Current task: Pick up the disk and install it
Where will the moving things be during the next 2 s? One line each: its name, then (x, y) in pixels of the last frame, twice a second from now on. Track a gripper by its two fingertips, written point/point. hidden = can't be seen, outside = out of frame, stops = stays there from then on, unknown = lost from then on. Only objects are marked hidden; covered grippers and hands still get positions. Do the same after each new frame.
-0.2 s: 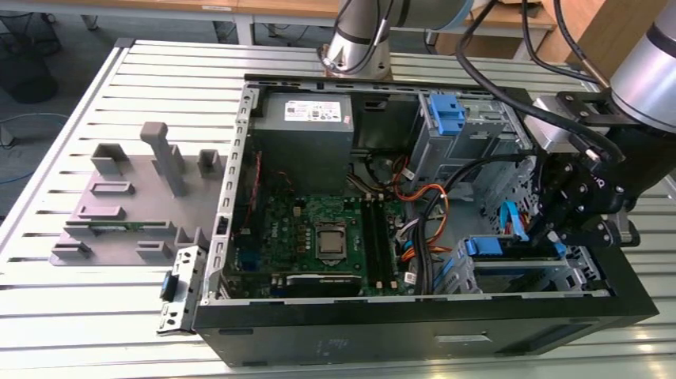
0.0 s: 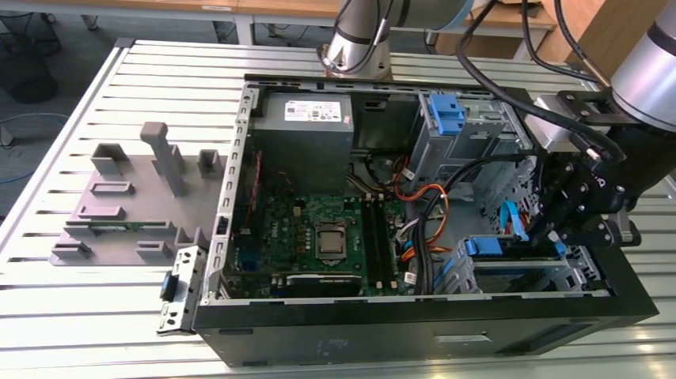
gripper: (537, 233)/(542, 243) (543, 227)/(549, 237) (553, 217)/(559, 228) (557, 213)/(563, 224) (554, 208)/(560, 219)

